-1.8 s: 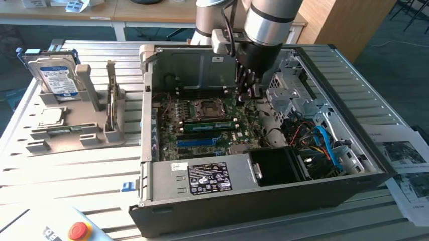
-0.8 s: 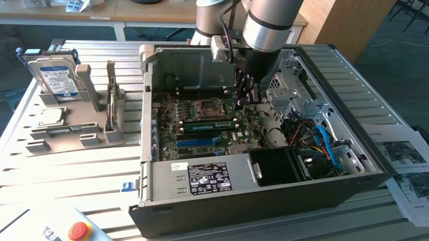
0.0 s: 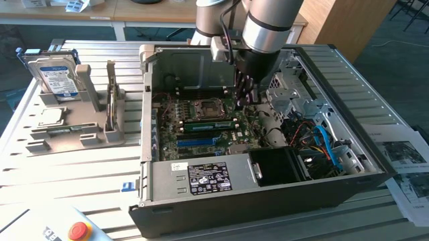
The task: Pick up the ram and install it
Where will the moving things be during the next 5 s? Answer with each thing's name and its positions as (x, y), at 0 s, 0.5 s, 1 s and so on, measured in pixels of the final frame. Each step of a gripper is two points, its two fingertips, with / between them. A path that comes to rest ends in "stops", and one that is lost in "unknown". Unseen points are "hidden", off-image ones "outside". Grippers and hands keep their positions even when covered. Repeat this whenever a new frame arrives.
gripper: (237, 110)/(237, 110) (237, 111)/(237, 111) (237, 112)/(237, 112) (236, 114)/(236, 114) (236, 115)/(236, 116) (235, 116)/(235, 116) (236, 116)/(236, 116) (237, 116)/(237, 116) (236, 117)/(236, 117) stops

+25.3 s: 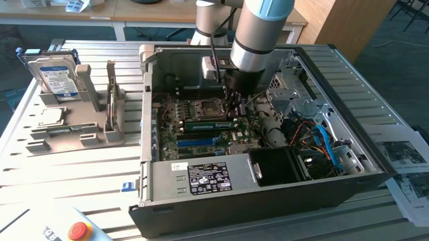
gripper: (229, 120)/(229, 120) (226, 120)/(226, 120) (222, 120)/(222, 120) (218, 121)/(218, 121) (214, 121)/(214, 121) (210, 121)/(210, 121) (209, 121)/(209, 121) (208, 121)/(208, 121) stops

